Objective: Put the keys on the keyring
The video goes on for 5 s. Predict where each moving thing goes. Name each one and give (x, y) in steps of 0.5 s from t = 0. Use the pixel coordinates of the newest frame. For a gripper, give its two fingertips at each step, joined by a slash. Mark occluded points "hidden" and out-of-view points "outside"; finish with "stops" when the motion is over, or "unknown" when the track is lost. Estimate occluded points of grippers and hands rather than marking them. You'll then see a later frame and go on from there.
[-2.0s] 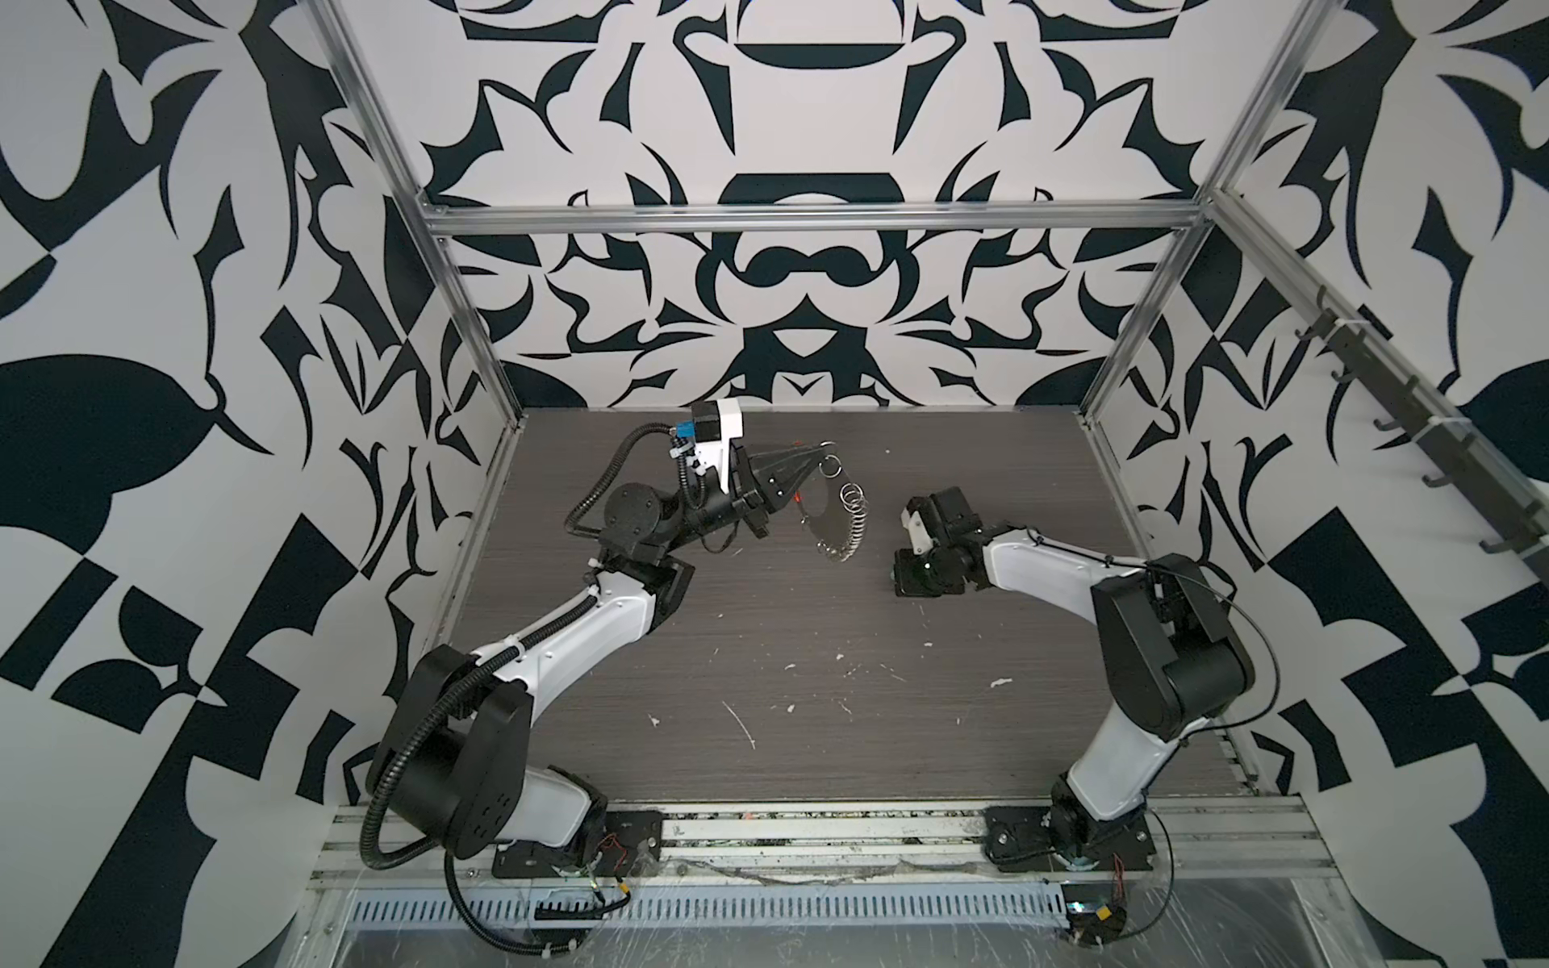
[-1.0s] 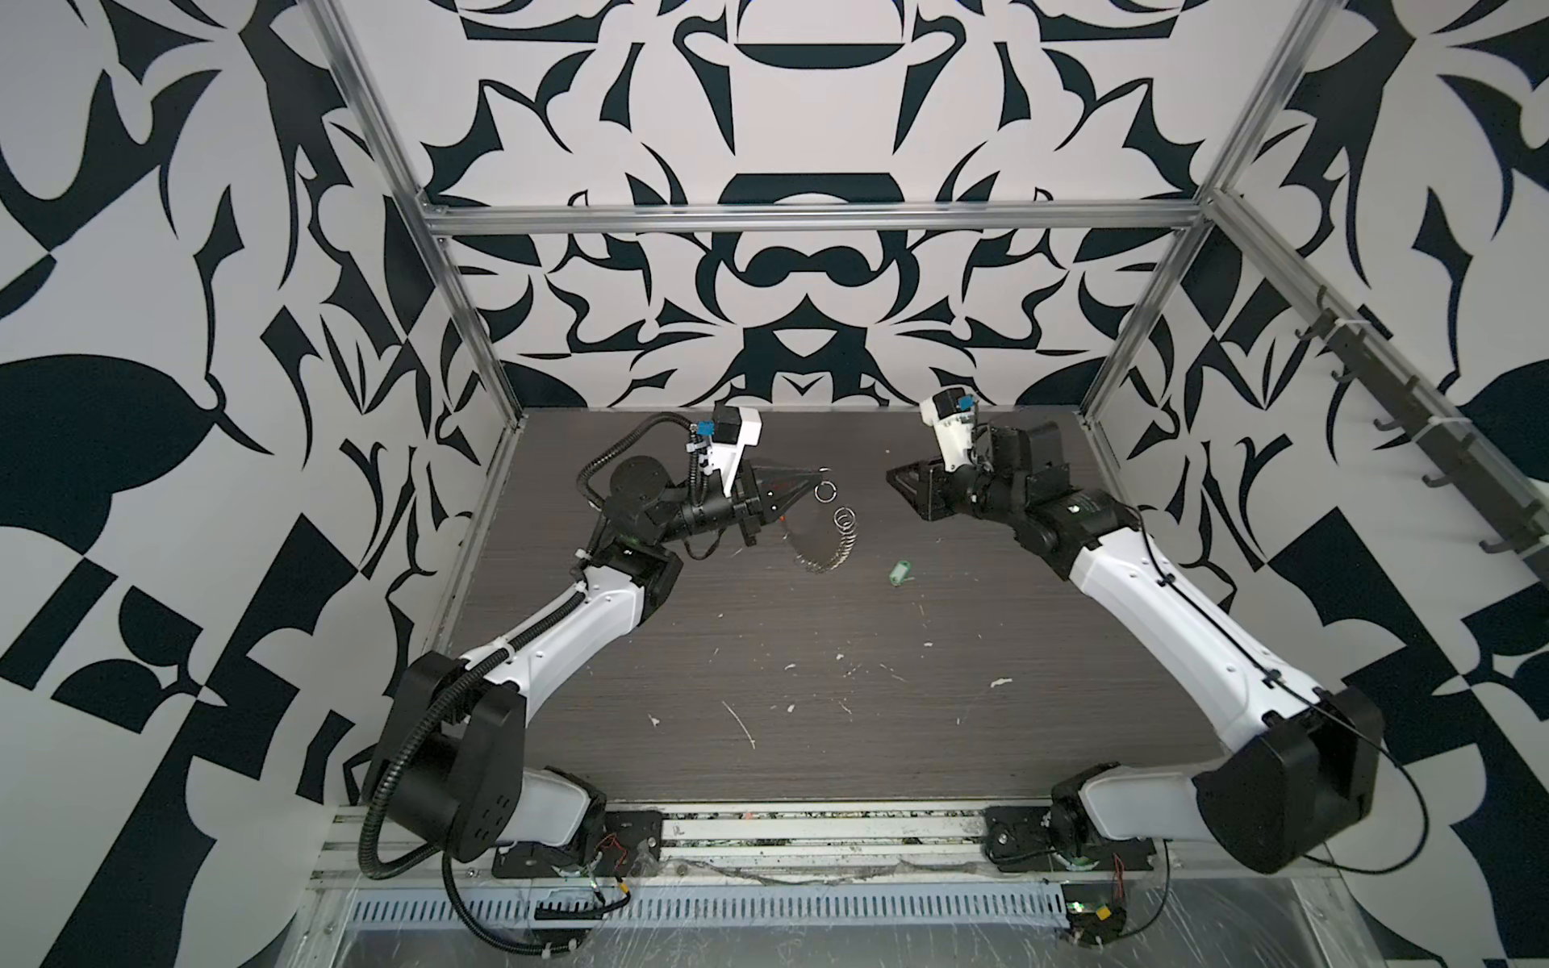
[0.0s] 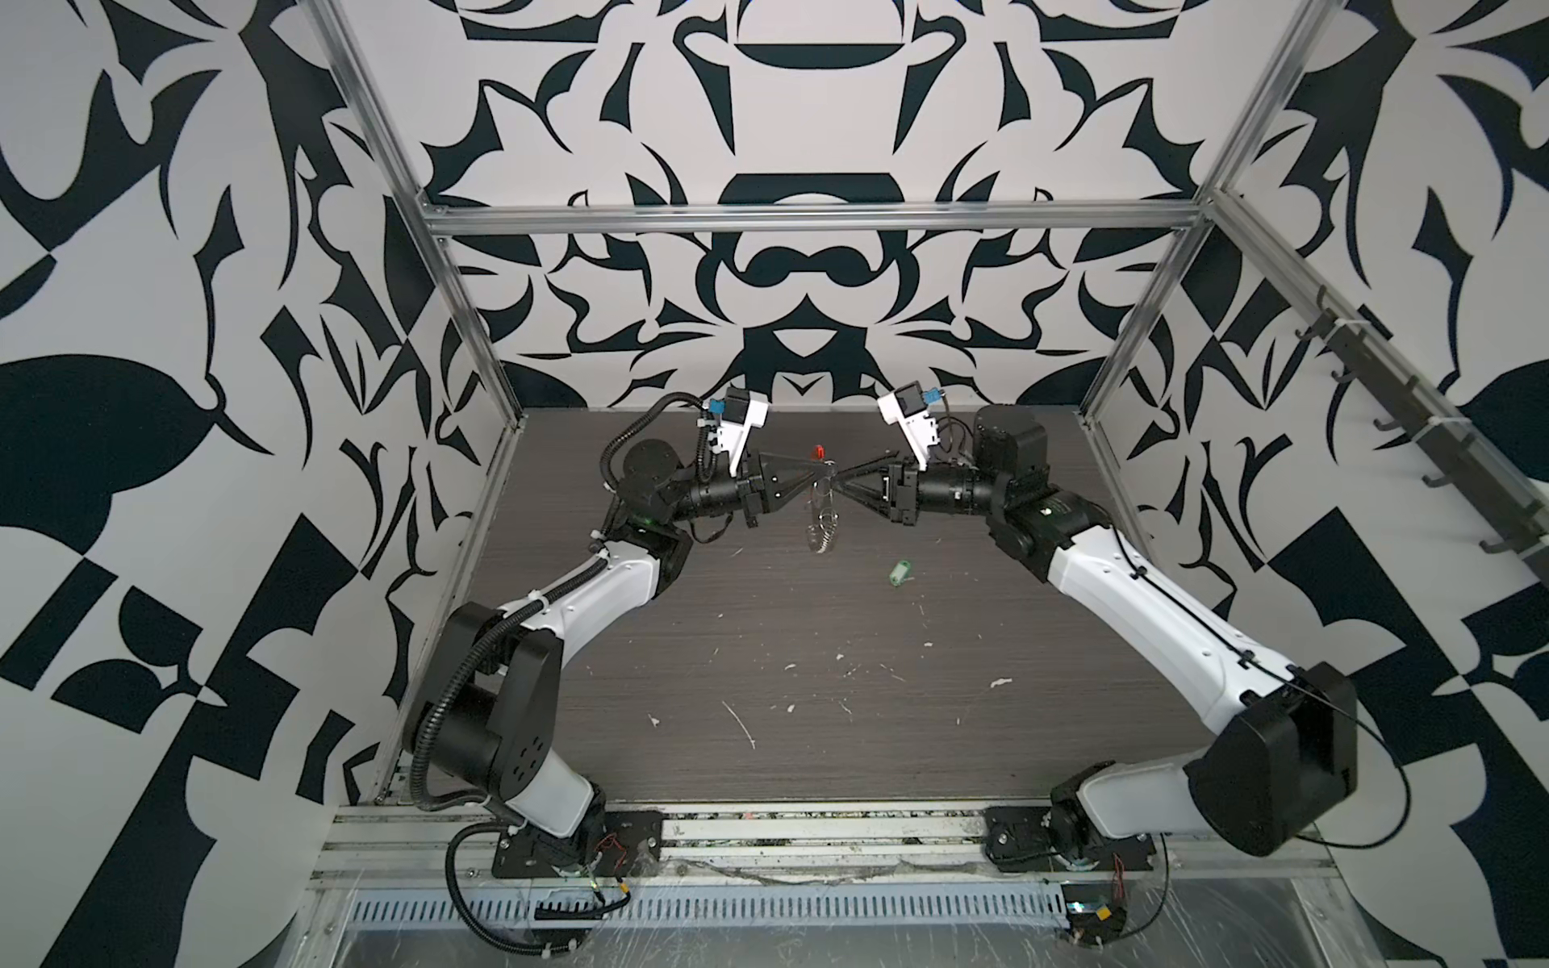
key with red tag: (816, 484) (784, 474) (821, 494) (827, 486) (834, 478) (837, 470) (836, 461) (828, 456) (821, 452) (823, 464) (820, 491)
robot's left gripper: (826, 467)/(826, 467) (824, 464)/(824, 464) (825, 464)/(825, 464) (816, 455)/(818, 460) (806, 455)/(811, 464) (808, 425)/(810, 430) (813, 427)/(815, 433) (821, 433)/(823, 439) (822, 437)/(822, 437) (825, 448)/(825, 448) (831, 468)/(831, 468)
robot's right gripper: (833, 482)/(835, 479) (831, 474)/(833, 472) (829, 475)/(829, 475) (841, 475)/(841, 475) (845, 457)/(845, 456) (832, 462)/(832, 462) (833, 448)/(833, 448) (829, 444)/(829, 444) (825, 444)/(825, 444) (839, 456)/(841, 451) (866, 467)/(877, 459)

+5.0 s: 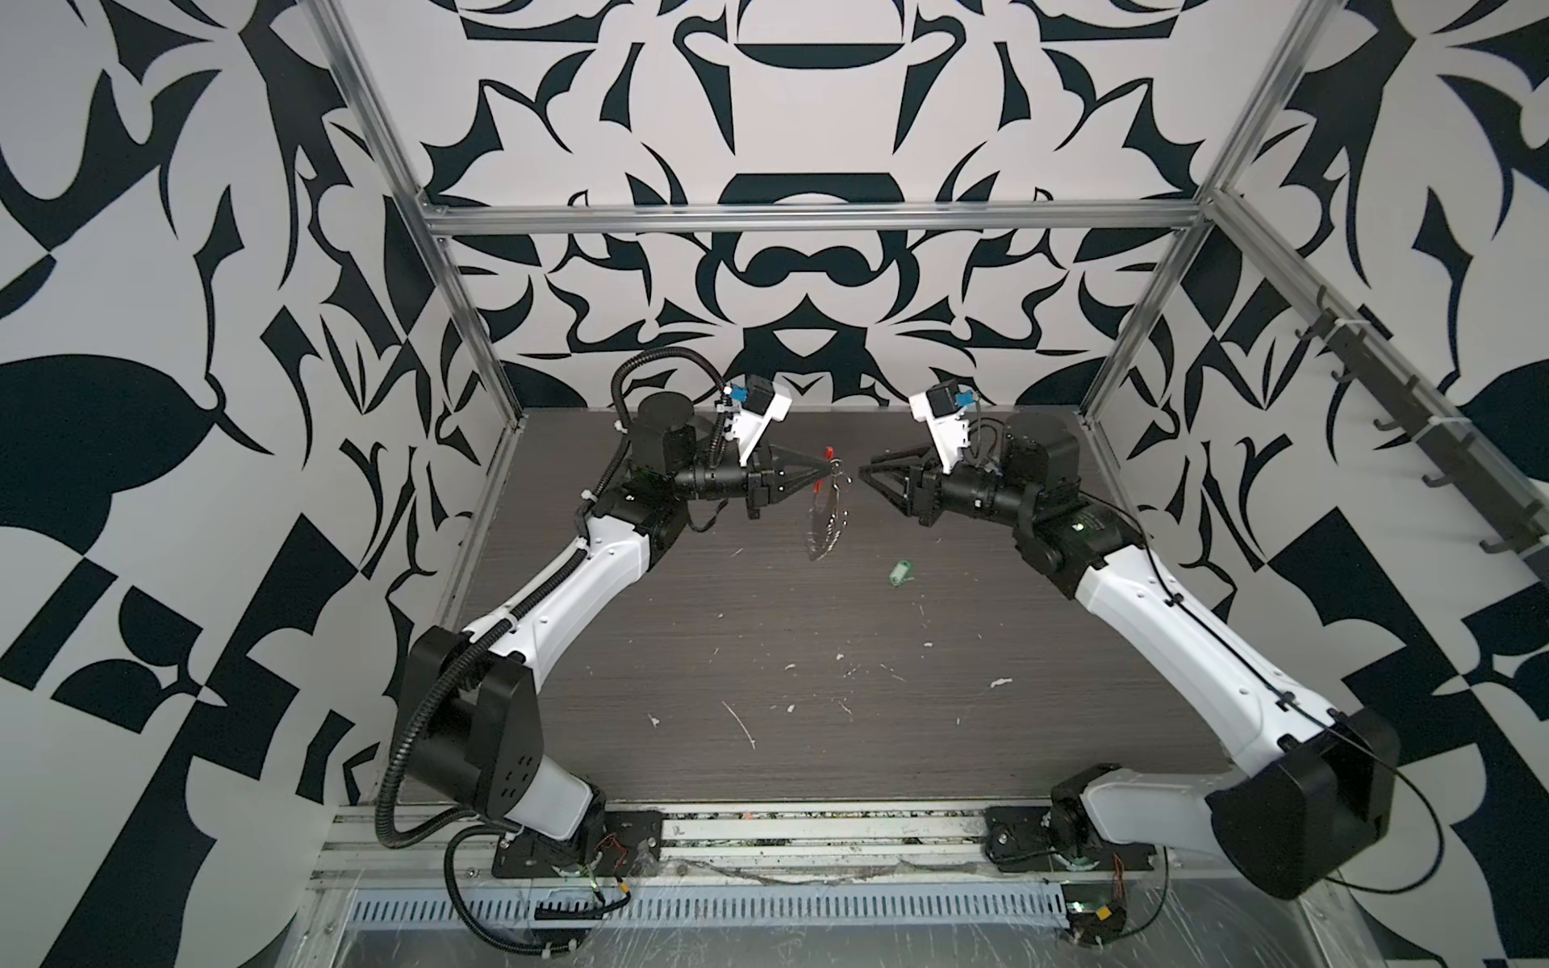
metal keyring holder with rings: (828, 506) (832, 530) (812, 544) (818, 549) (820, 547) (815, 547) (812, 550) (819, 560) (819, 557) (812, 554) (807, 537)
key with green tag: (900, 574) (900, 574) (900, 574) hidden hidden hidden (855, 535) (836, 539) (828, 545) (824, 538) (824, 522)
key with red tag: (821, 489) (811, 514) (793, 526) (804, 531) (809, 531) (805, 530) (803, 532) (812, 539) (815, 536) (810, 533) (809, 518)
robot's left gripper: (830, 467)/(830, 467) (823, 491)/(823, 491) (817, 514)/(817, 514) stops
robot's right gripper: (864, 469)/(875, 460) (902, 547)/(917, 546) (900, 577)/(910, 577) (891, 585)/(902, 584) (899, 585)/(900, 585) (893, 534)/(893, 534) (857, 531)/(857, 531) (836, 534)/(836, 534) (829, 528)/(829, 528) stops

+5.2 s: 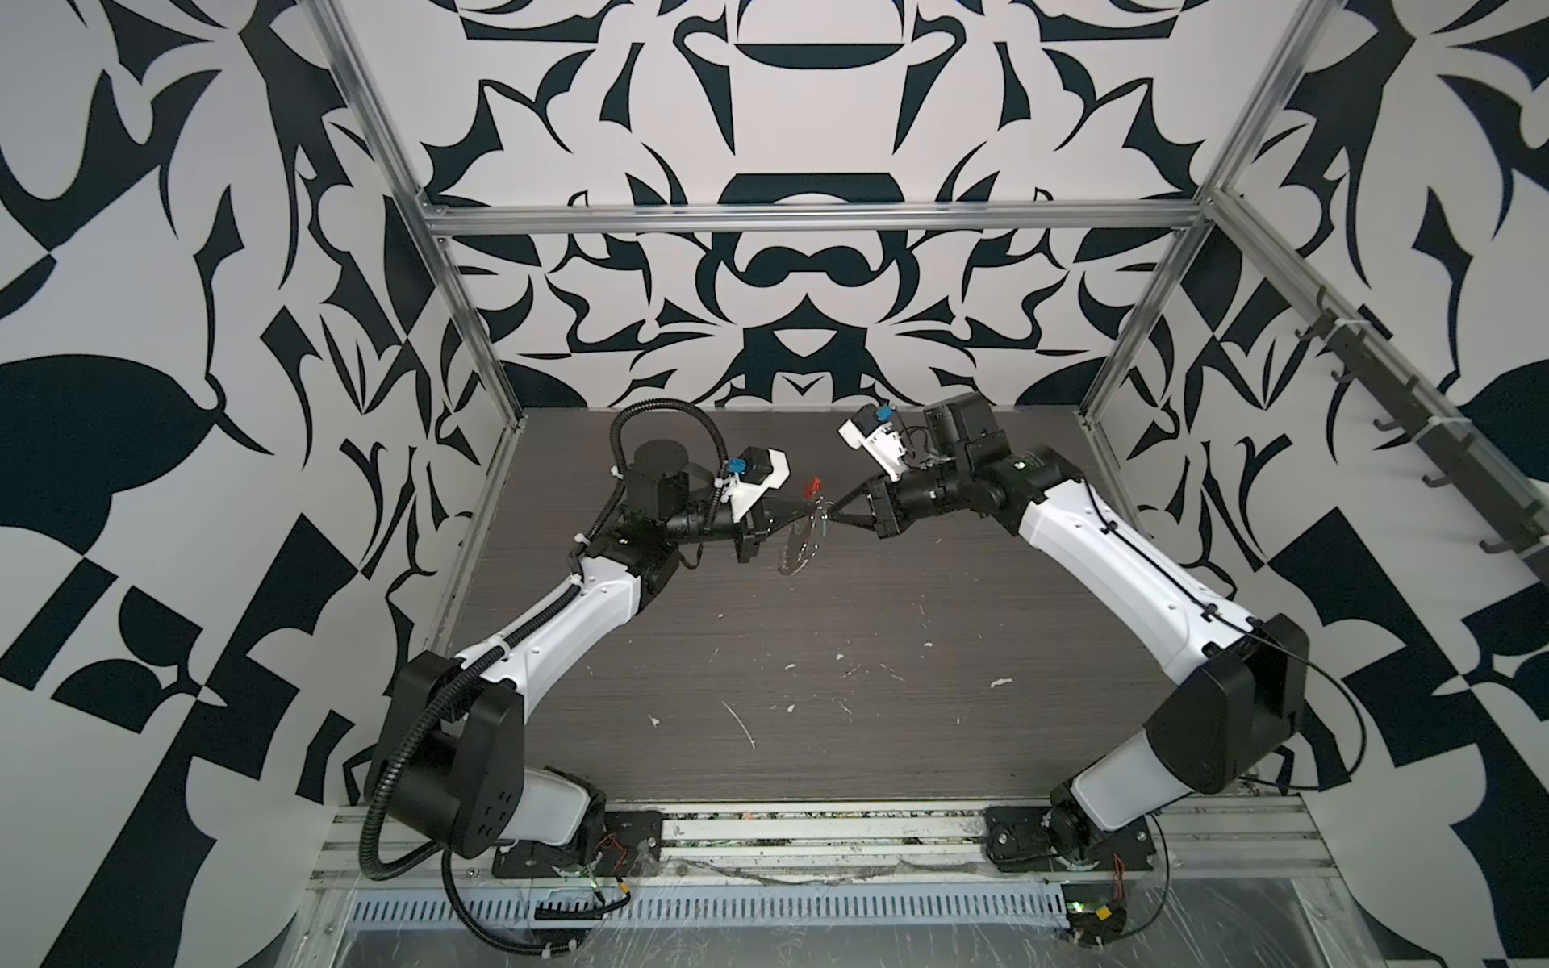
metal keyring holder with rings: (804, 528) (840, 542) (833, 518) (823, 506) (830, 508) stops
key with green tag: (823, 515) (837, 515) (845, 489) (837, 494) (844, 498) stops
key with red tag: (808, 511) (825, 520) (799, 515) (828, 491) (825, 493) (823, 494) (823, 496) (823, 497) (818, 503) (835, 494) (837, 496)
robot's left gripper: (817, 506)/(817, 506) (824, 500)/(824, 500) (827, 483)/(827, 483) stops
robot's right gripper: (831, 515)/(831, 515) (872, 480)/(884, 471) (846, 471)/(853, 465) (844, 467)/(852, 460) (841, 480)/(849, 472) (845, 483)/(853, 474) (845, 484)/(853, 475) (862, 475)/(867, 469) (851, 478)/(856, 472) stops

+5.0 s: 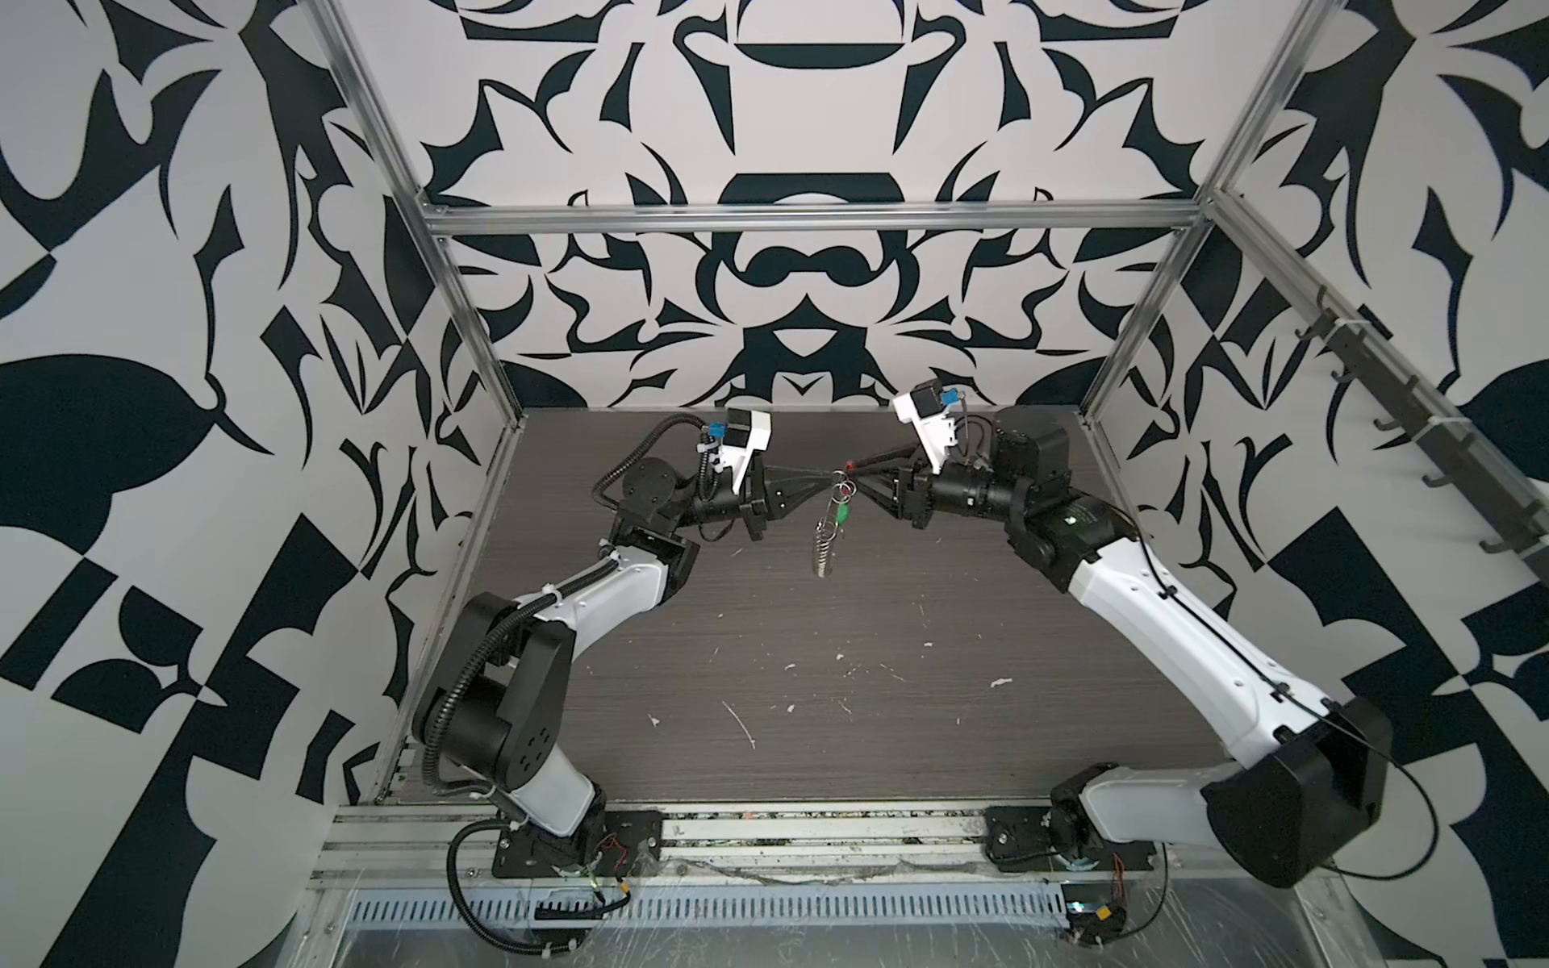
metal keyring holder with rings: (830, 520) (835, 520) (832, 523) (826, 518) (831, 522) (837, 538) (834, 550) (830, 555) (830, 553) (836, 538) (841, 524)
key with red tag: (837, 496) (831, 498) (816, 503) (821, 500) (836, 503) (842, 516) (839, 526) (834, 529) (835, 528) (839, 520) (840, 509)
robot's left gripper: (829, 475)/(829, 475) (829, 476)/(829, 476) (829, 476)/(829, 476) (828, 476)/(828, 476) (827, 472)/(828, 478) (829, 478)/(830, 488) (827, 507)/(828, 518) (830, 510)/(830, 519) (831, 515)/(831, 515) (836, 505)/(836, 505) (845, 478)/(845, 478)
robot's right gripper: (849, 475)/(858, 465) (851, 474)/(858, 465) (839, 481)/(845, 472) (837, 478)/(837, 478) (840, 479)/(840, 479) (846, 498)/(846, 498) (840, 514)/(840, 514) (836, 516)/(836, 515) (836, 513)/(837, 511) (878, 469)/(886, 465) (867, 467)/(874, 466)

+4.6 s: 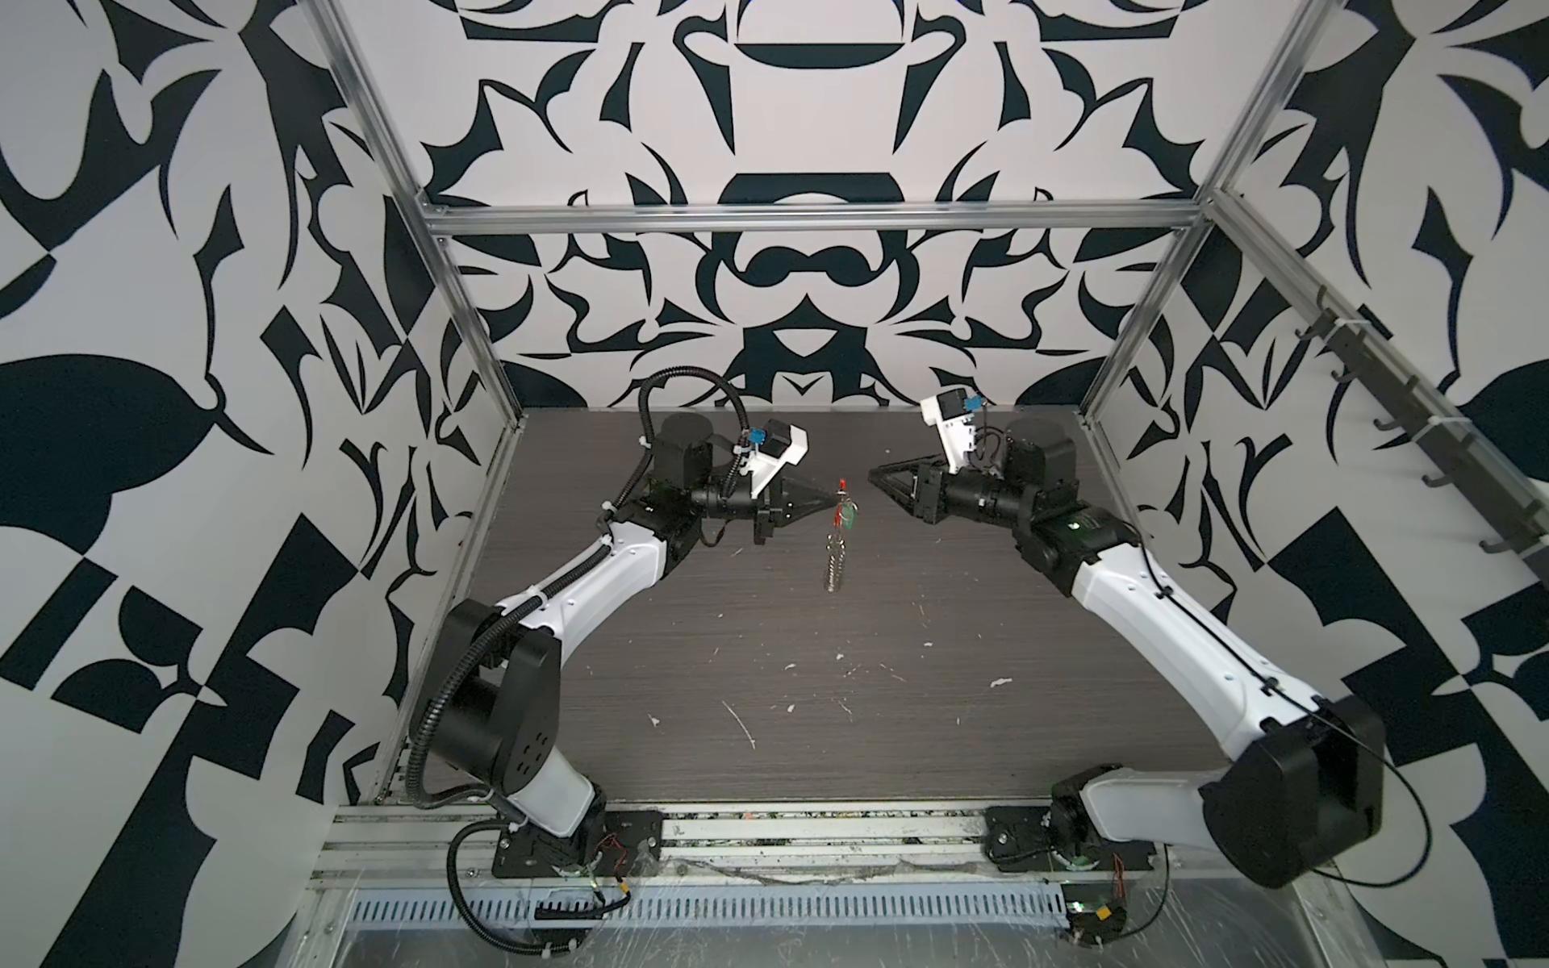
metal keyring holder with rings: (837, 535) (841, 522) (845, 509) (849, 496) (852, 496) (854, 496) (853, 491) (856, 482) (845, 498) (853, 496) (859, 486)
key with green tag: (847, 515) (854, 507) (862, 499) (869, 491) (869, 484) stops
key with red tag: (840, 518) (840, 507) (840, 495) (840, 484) (842, 484) (844, 484) (845, 478) (851, 469) (838, 479) (850, 480) (854, 471)
robot's left gripper: (838, 498)/(838, 498) (847, 476)/(847, 476) (858, 469)/(858, 469) (855, 458)/(855, 458) (857, 461)/(857, 461) (855, 457)/(855, 457) stops
robot's right gripper: (873, 474)/(880, 471) (867, 464)/(875, 464) (863, 445)/(873, 447) (852, 451)/(863, 453) (861, 450)/(874, 451) (878, 446)/(894, 447) (874, 445)/(888, 447) (849, 467)/(862, 469) (893, 438)/(905, 438) (864, 444)/(871, 440) (862, 451)/(865, 449)

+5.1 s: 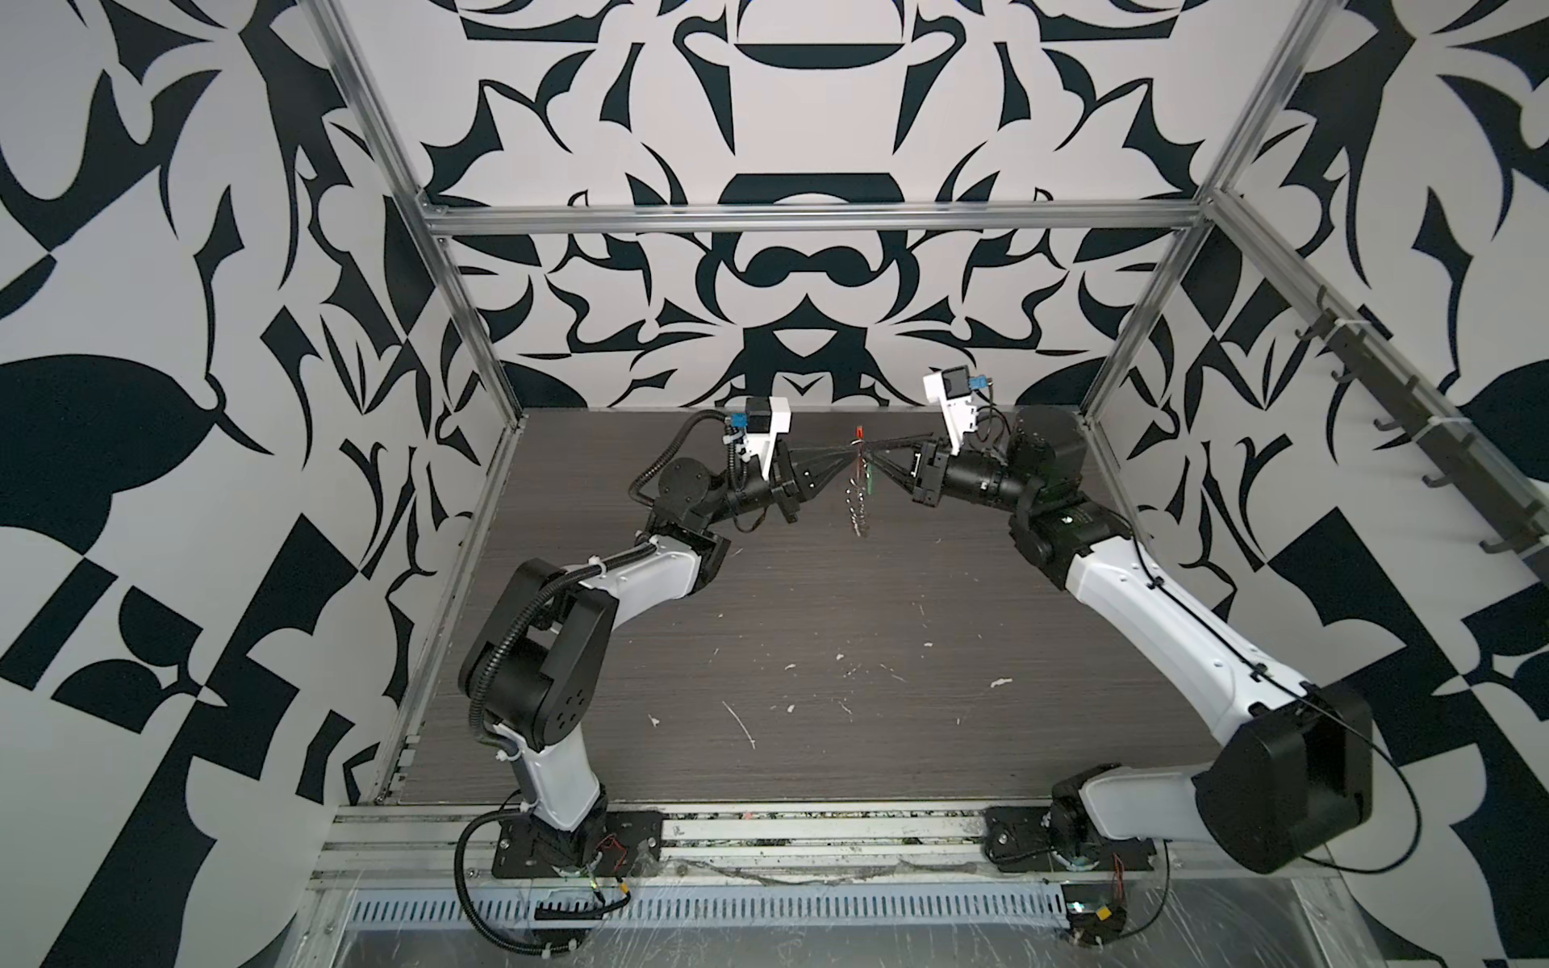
metal keyring holder with rings: (859, 484) (845, 499) (854, 501) (852, 515) (837, 532) stops
key with green tag: (867, 477) (866, 478) (861, 494) (857, 506) stops
key with red tag: (854, 469) (829, 480) (851, 484) (845, 499) (823, 511) (835, 501) (835, 499) (814, 502) (820, 499) (833, 499) (837, 500)
robot's left gripper: (852, 449)/(852, 449) (853, 449)/(853, 450) (841, 447)/(845, 459) (838, 471)/(840, 485) stops
robot's right gripper: (863, 450)/(864, 449) (863, 449)/(863, 449) (857, 473)/(858, 473) (855, 485)/(855, 485) (851, 486)/(851, 486) (846, 486)/(853, 481) (856, 495)/(871, 483) (849, 499)/(857, 491) (857, 503)/(870, 489) (855, 511)/(867, 499) (842, 511)/(850, 502)

